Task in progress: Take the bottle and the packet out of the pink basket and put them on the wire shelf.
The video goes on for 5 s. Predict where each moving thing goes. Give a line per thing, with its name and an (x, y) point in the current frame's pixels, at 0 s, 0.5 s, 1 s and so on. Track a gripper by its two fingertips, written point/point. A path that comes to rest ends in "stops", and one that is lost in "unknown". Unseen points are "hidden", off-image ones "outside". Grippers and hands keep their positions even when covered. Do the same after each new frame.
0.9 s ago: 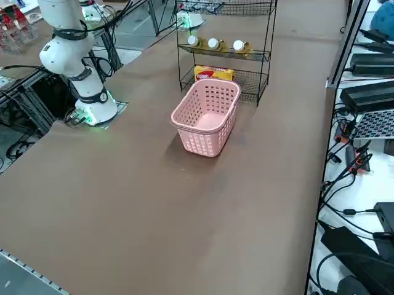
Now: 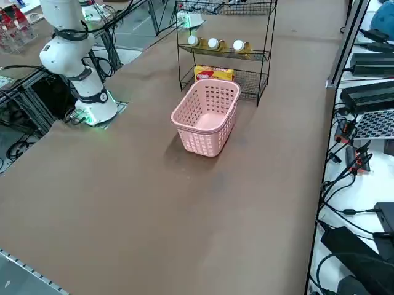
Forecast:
gripper: (243, 1)/(233, 1) (240, 4)/(231, 4) (240, 4)/(230, 4) (243, 4)/(227, 3) (245, 1)/(224, 0) outside outside (216, 5)/outside (200, 21)/(199, 8) (193, 25)/(203, 12) (191, 32)/(204, 19)

